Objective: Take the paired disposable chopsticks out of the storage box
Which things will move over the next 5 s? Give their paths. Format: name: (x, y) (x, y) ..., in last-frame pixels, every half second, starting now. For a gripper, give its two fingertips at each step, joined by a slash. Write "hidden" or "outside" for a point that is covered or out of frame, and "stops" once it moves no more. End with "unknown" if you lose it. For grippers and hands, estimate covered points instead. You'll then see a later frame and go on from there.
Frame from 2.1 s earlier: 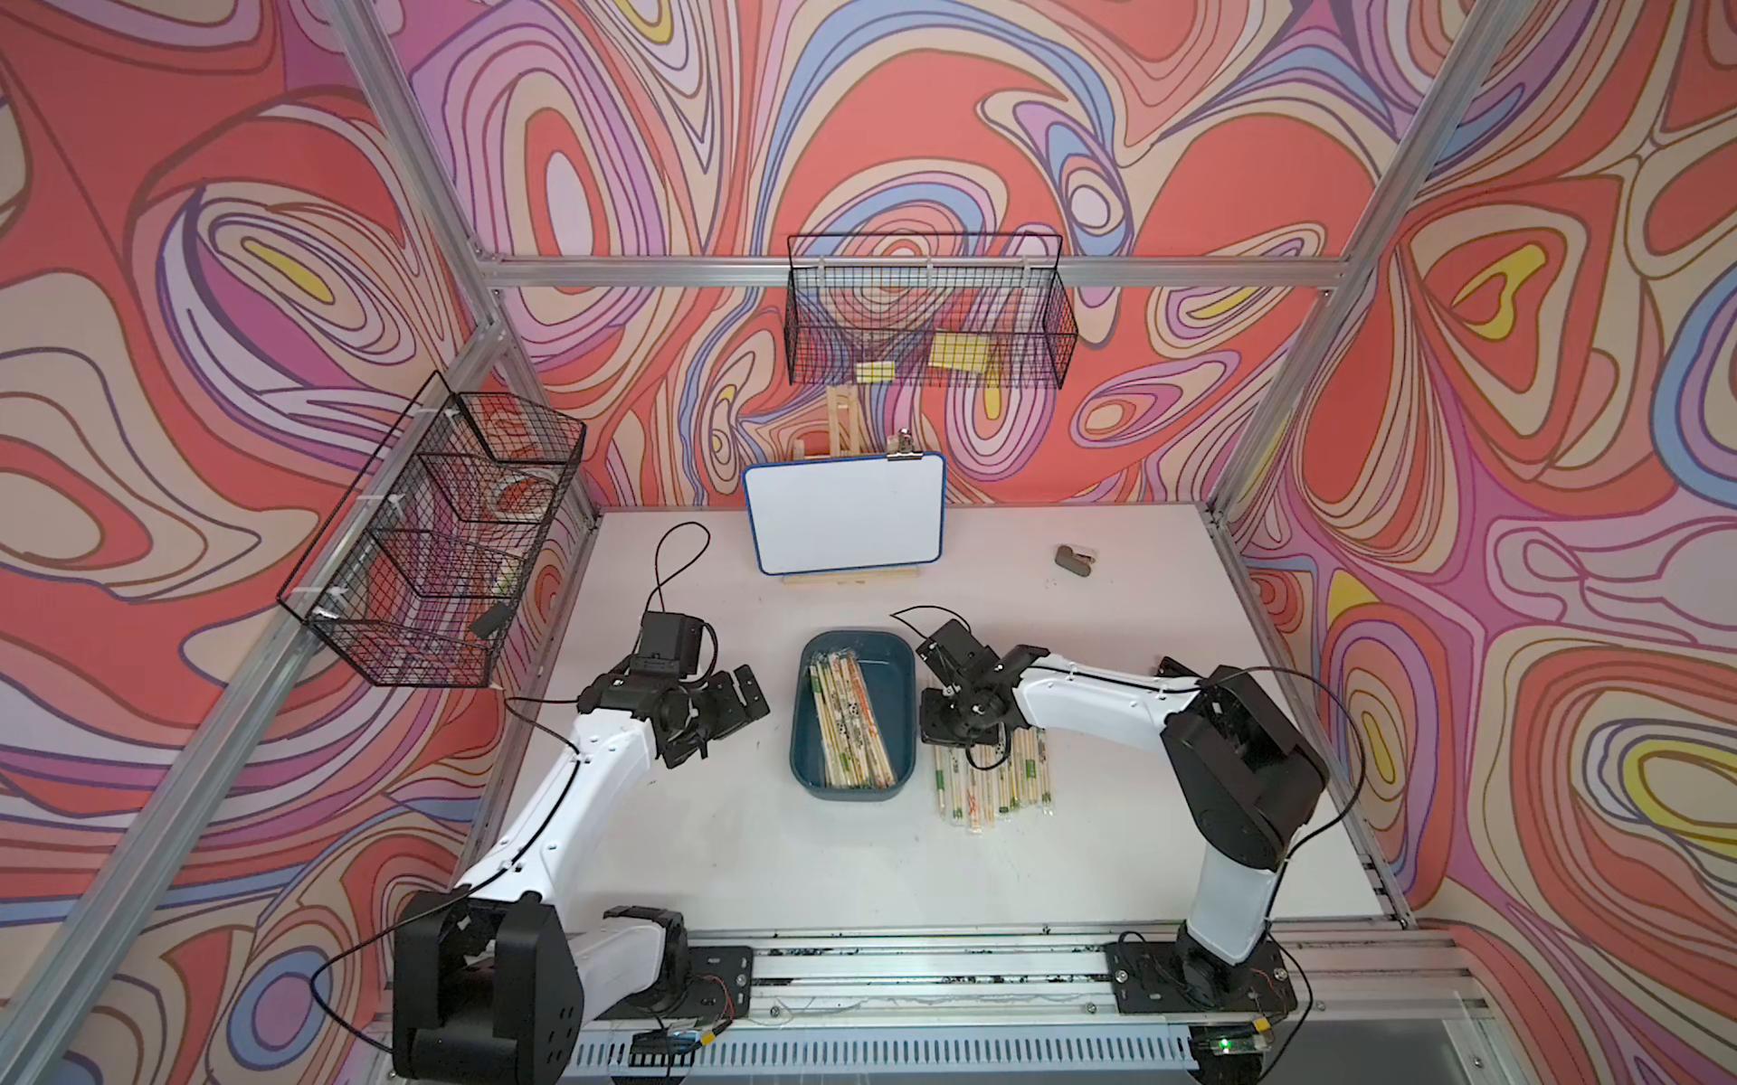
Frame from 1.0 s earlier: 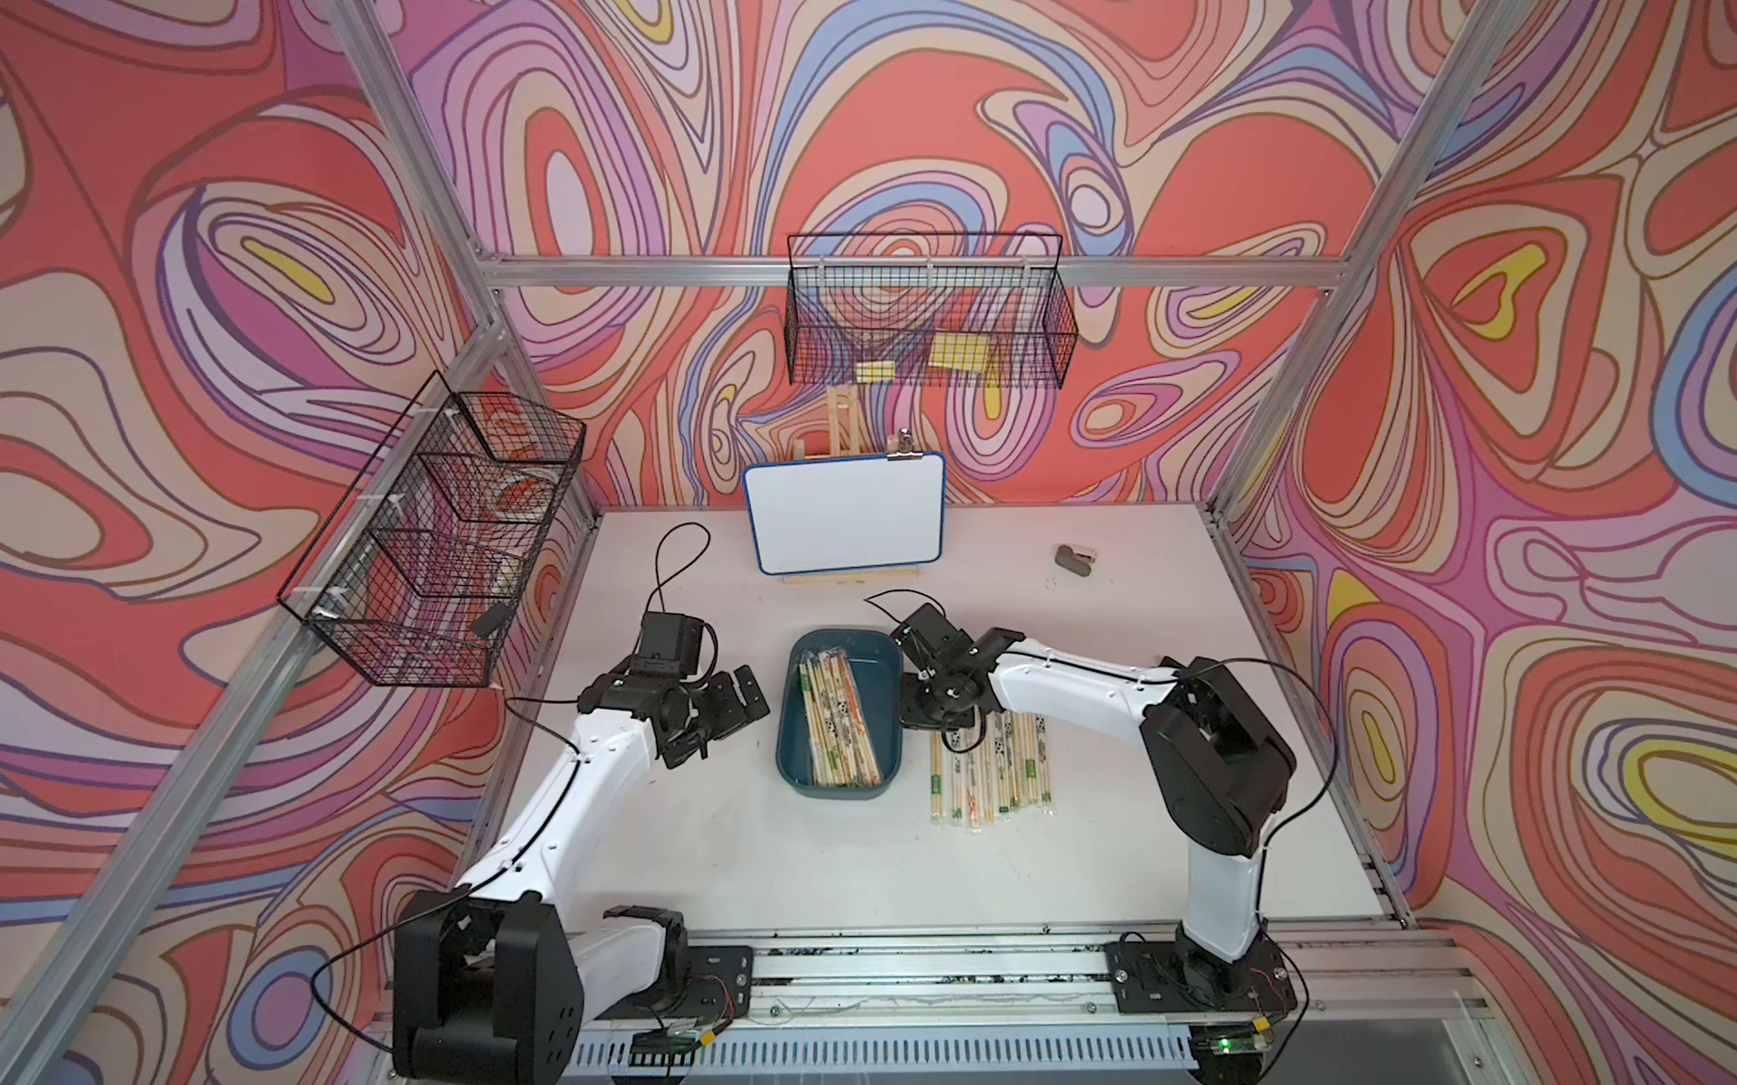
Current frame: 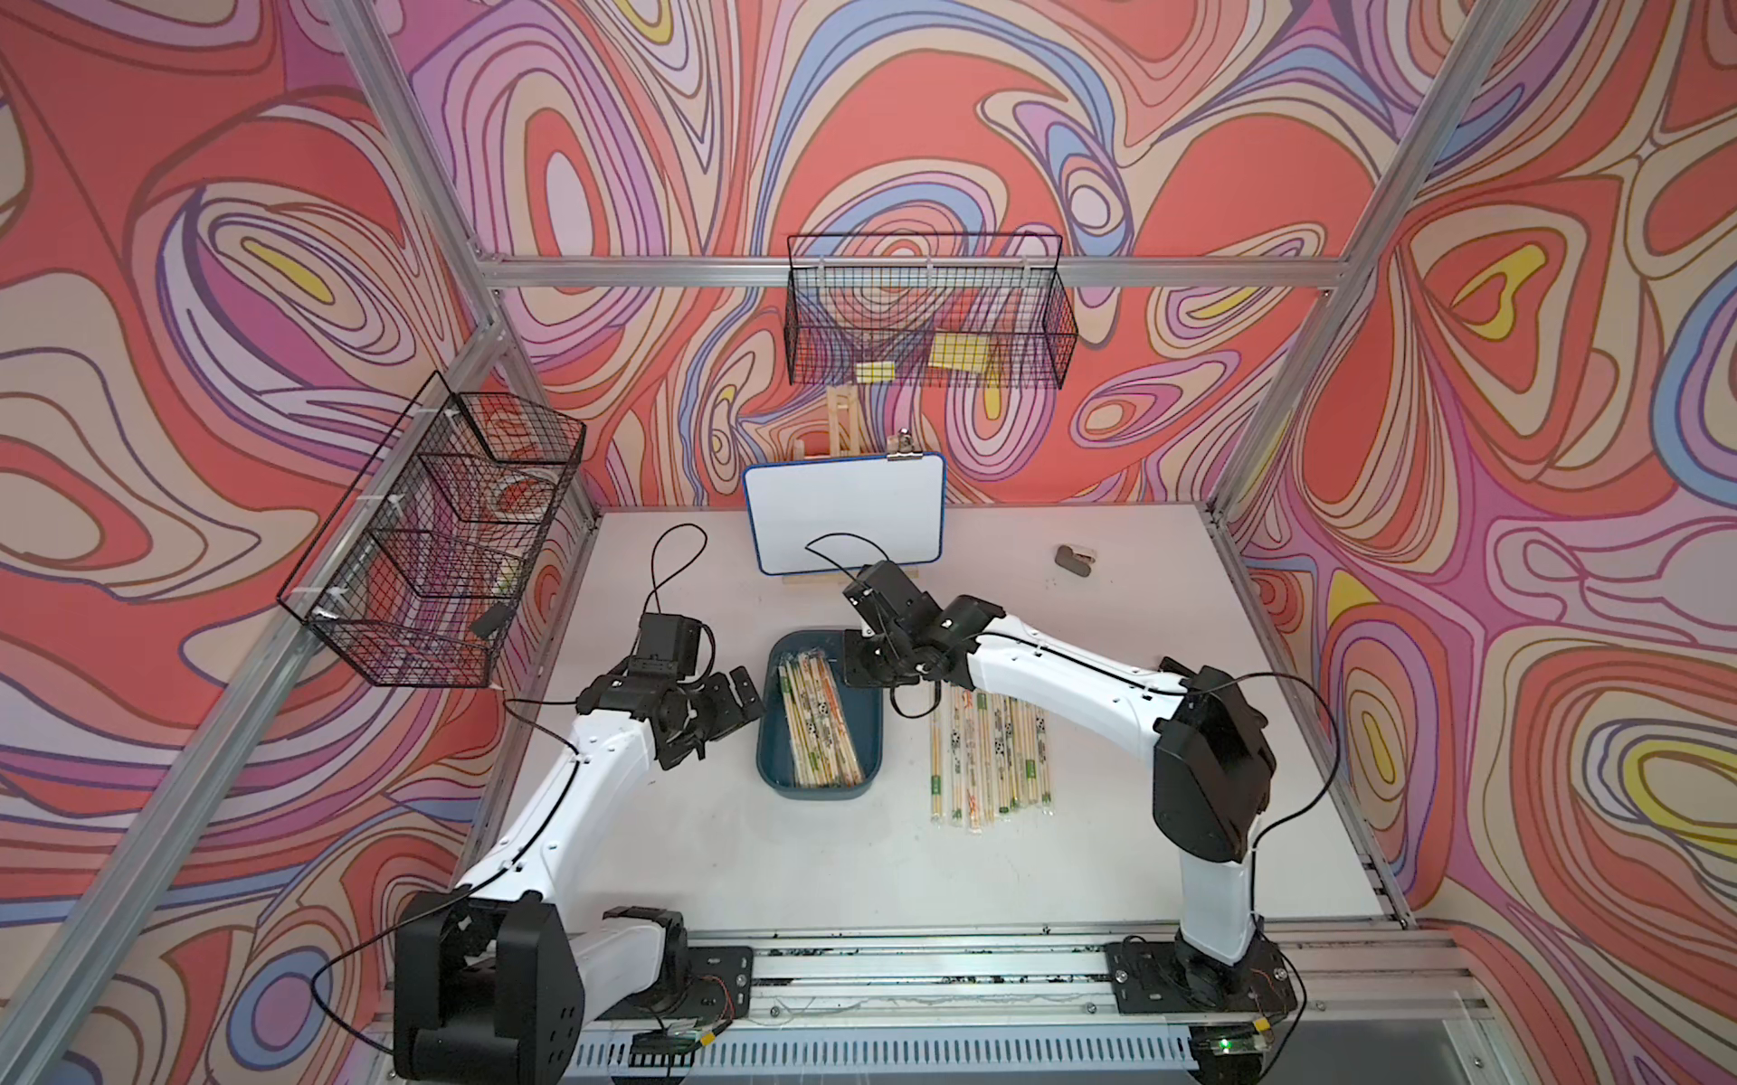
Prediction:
wrapped chopstick pair: (809, 719) (809, 719) (809, 719) (809, 719) (808, 706) (807, 694) (850, 674) (899, 698) (913, 738) (920, 751) (920, 751)
right gripper: (847, 681)/(860, 684) (828, 699)/(842, 701) (809, 717)/(824, 718) (790, 735)/(806, 735) (794, 720)/(807, 720) (799, 706)/(808, 706) (845, 688)/(853, 688) (893, 704)/(904, 704) (905, 732)/(916, 734) (909, 743)/(920, 743) (909, 745)/(925, 745)

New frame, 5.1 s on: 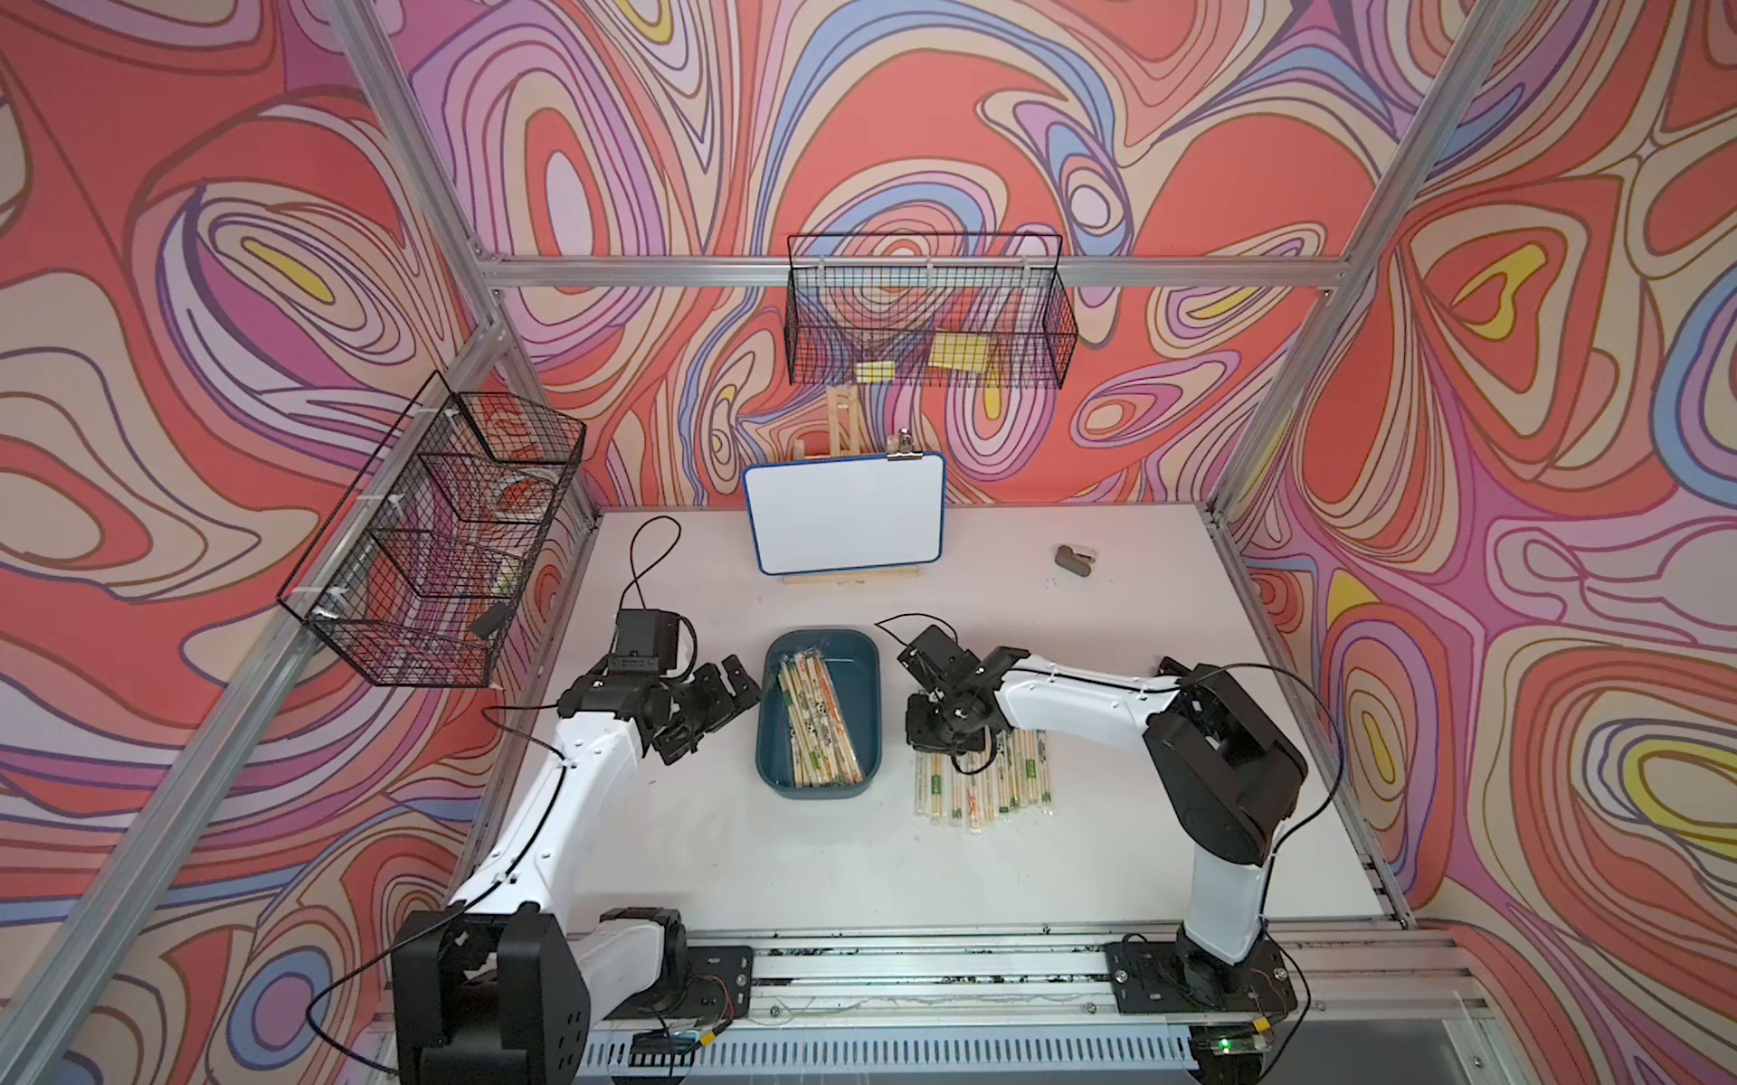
wrapped chopstick pair: (817, 719) (817, 719) (817, 719) (817, 719) (817, 719) (817, 719) (819, 699) (861, 684) (891, 701) (904, 734) (908, 742)
right gripper: (909, 746)/(925, 746) (885, 709)/(901, 711) (840, 686)/(857, 688) (818, 709)/(834, 711) (810, 717)/(826, 718) (811, 719)/(823, 719) (814, 706)/(825, 706) (856, 686)/(867, 686) (885, 697)/(896, 697) (896, 723)/(907, 723) (897, 730)/(909, 731)

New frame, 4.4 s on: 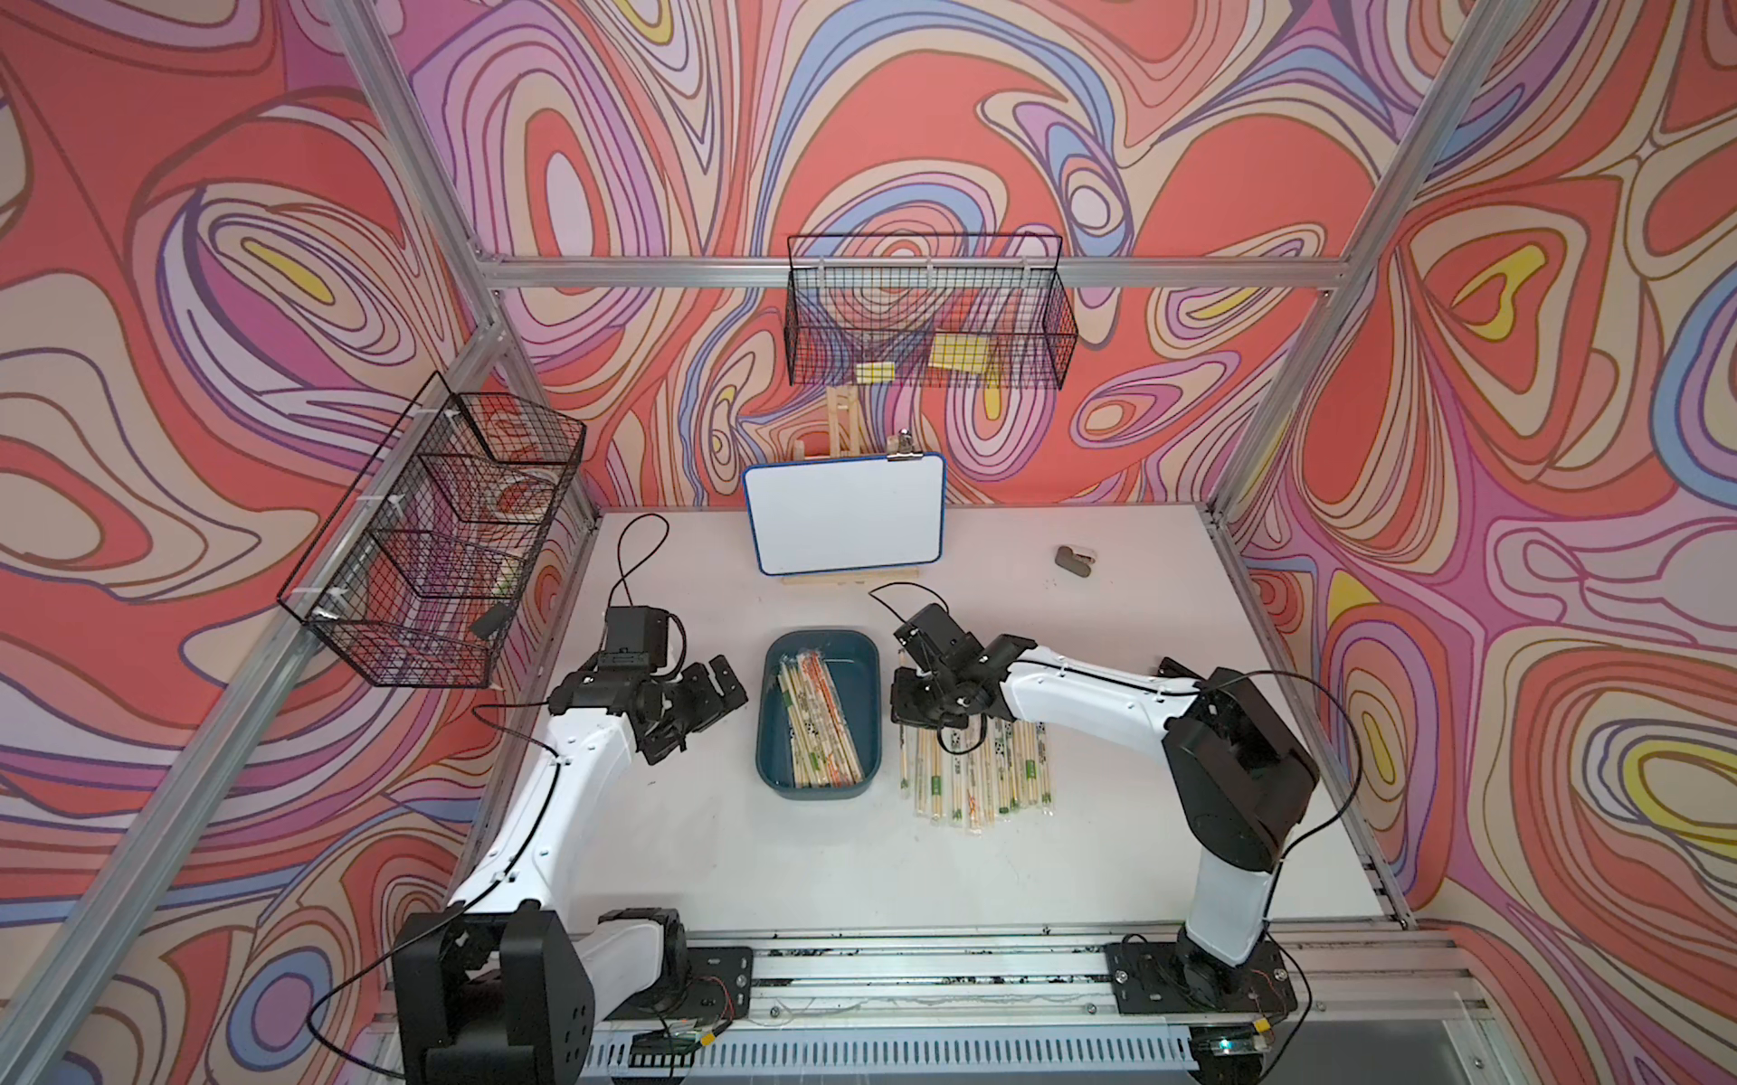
right gripper: (896, 722)/(907, 722) (897, 728)/(909, 729) (898, 735)/(911, 737) (898, 736)/(914, 738) (892, 713)/(908, 716) (850, 686)/(866, 689) (806, 713)/(822, 716) stops

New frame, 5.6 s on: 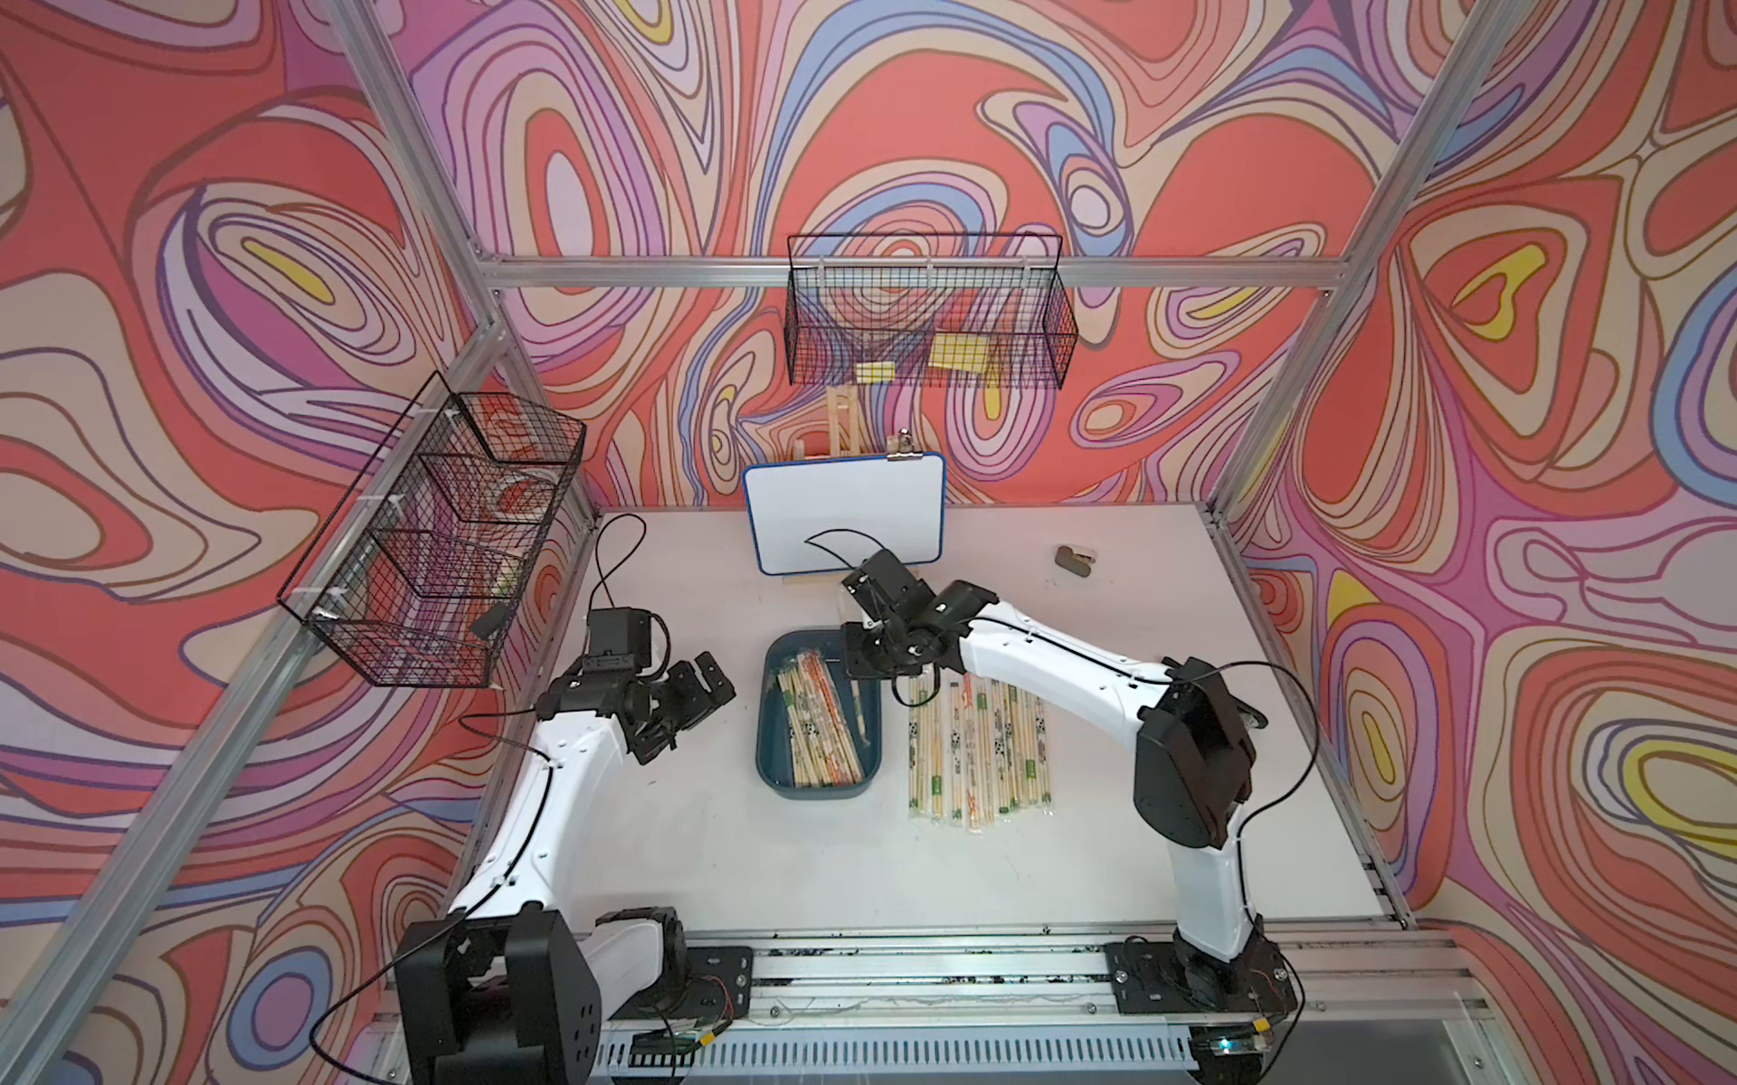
wrapped chopstick pair: (855, 678) (900, 692) (902, 728) (898, 738) stops
red-printed wrapped chopstick pair: (830, 716) (830, 716) (830, 716) (830, 716) (830, 716) (830, 716) (816, 716) (801, 716) stops
right gripper: (850, 678)/(860, 678) (894, 688)/(905, 688) (896, 719)/(907, 719) (890, 727)/(901, 730) (890, 735)/(901, 738) (887, 738)/(904, 741) (871, 727)/(885, 729) (855, 716)/(867, 718) (809, 686)/(825, 689) (797, 704)/(814, 705) (790, 719)/(806, 719)

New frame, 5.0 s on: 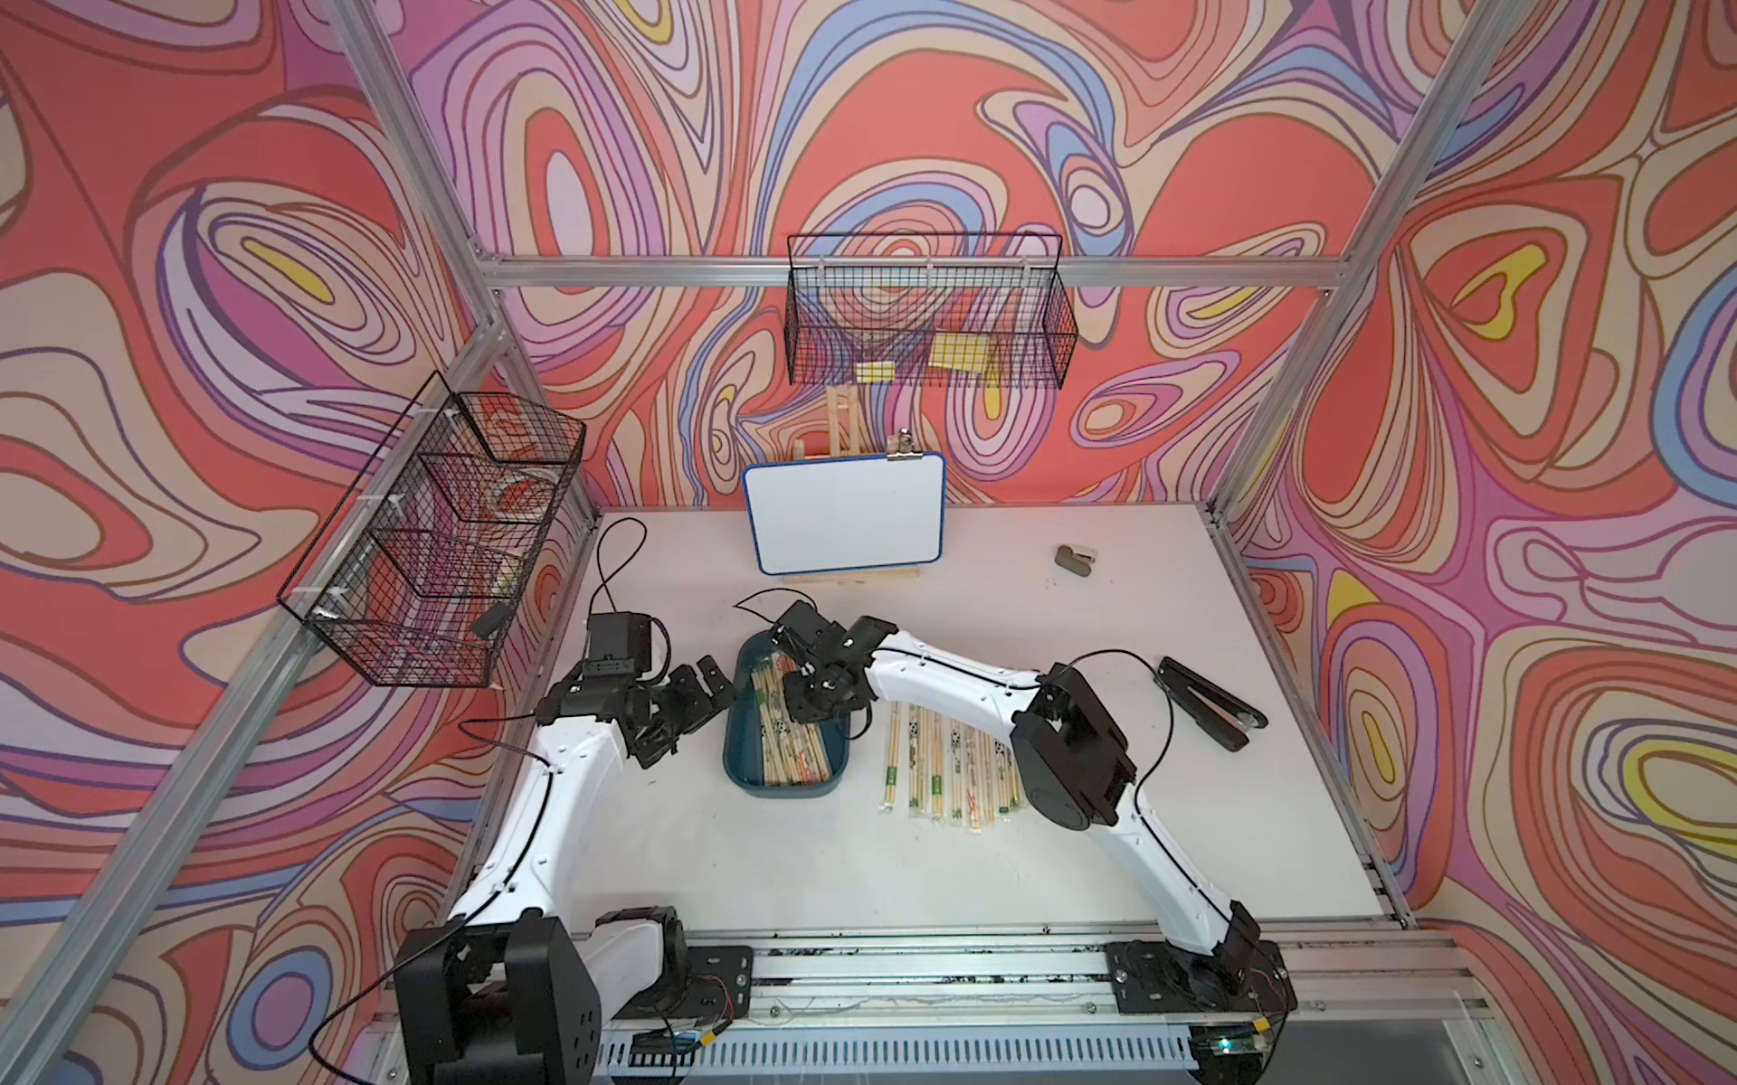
red-printed wrapped chopstick pair: (795, 716) (795, 716) (794, 712) (793, 687) (827, 654) (861, 688) (873, 725) (878, 739) stops
right gripper: (790, 719)/(806, 719) (787, 722)/(803, 722) (789, 718)/(799, 718) (790, 698)/(798, 698) (823, 663)/(832, 663) (854, 687)/(865, 687) (865, 715)/(876, 715) (868, 725)/(880, 725) (868, 727)/(883, 727) (860, 722)/(875, 724) (832, 711)/(846, 713)

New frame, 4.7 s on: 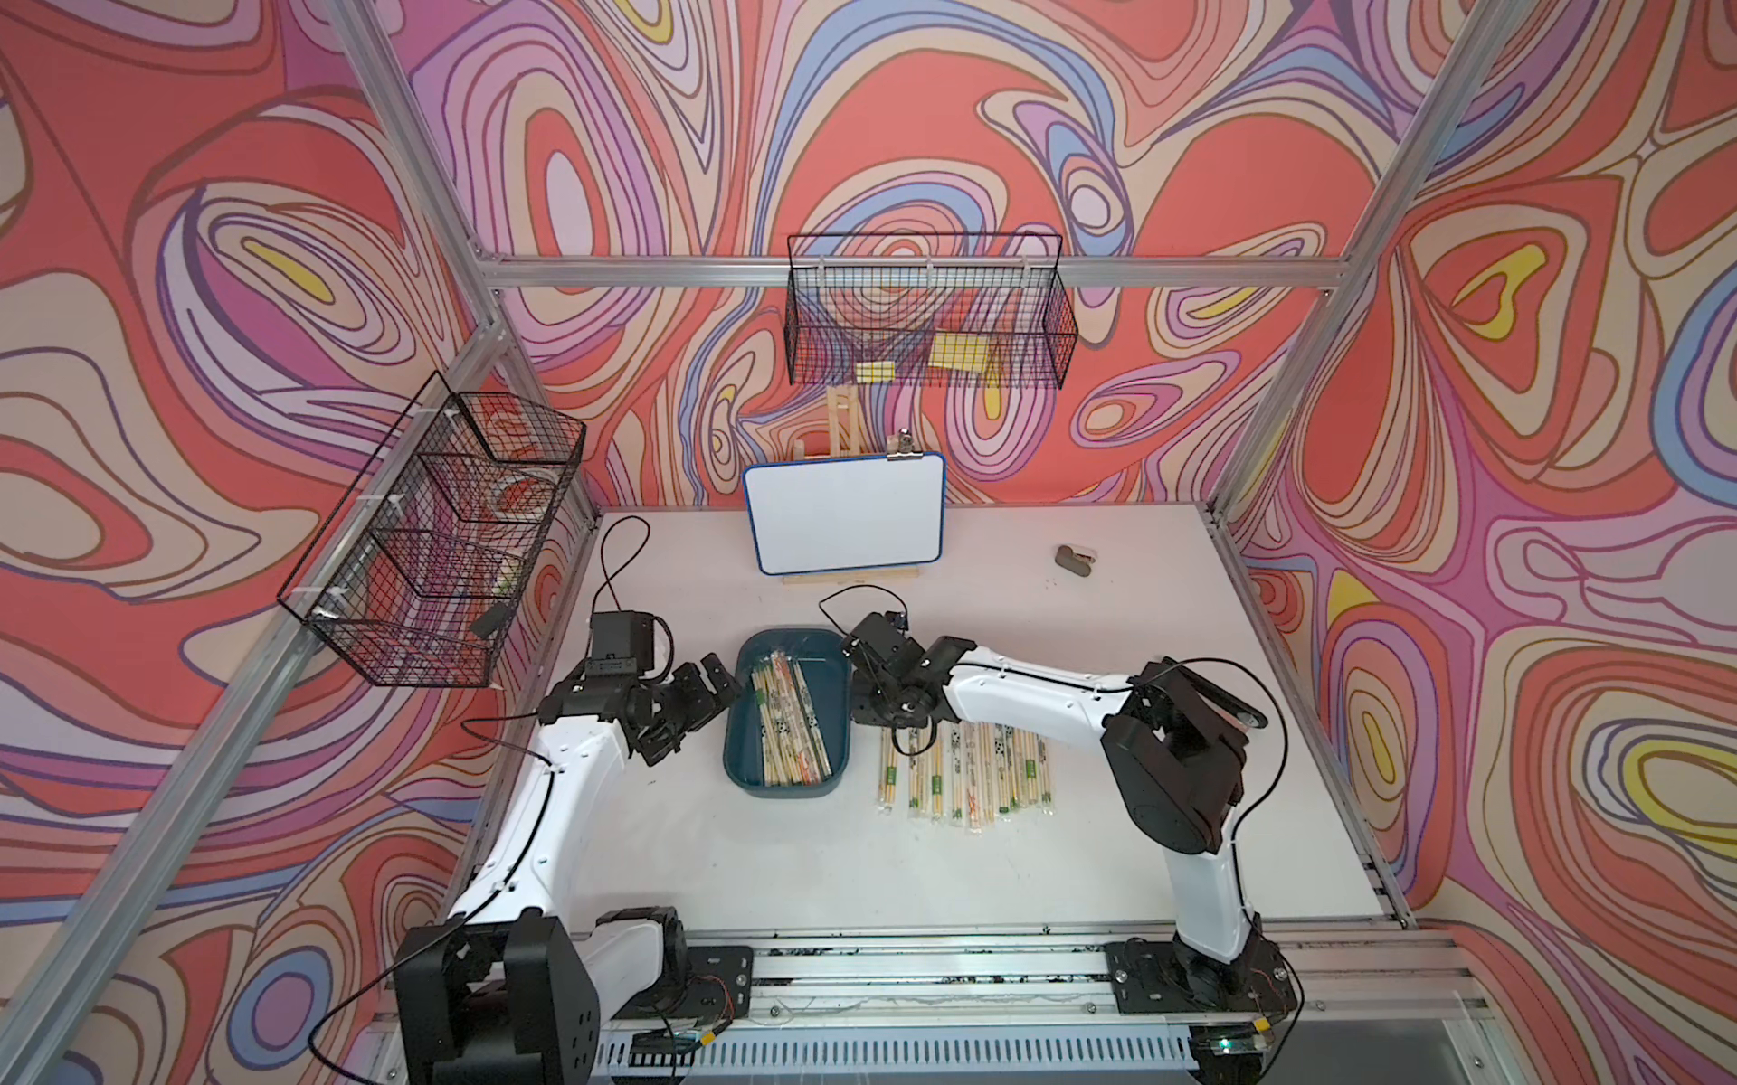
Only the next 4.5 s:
left gripper: (714, 654)/(741, 694) (727, 652)/(751, 693) (737, 656)/(758, 699) (744, 669)/(758, 707) (743, 702)/(752, 717) (742, 710)/(752, 720) (741, 715)/(752, 722) (741, 719)/(752, 722) (741, 719)/(749, 719) (739, 680)/(747, 680)

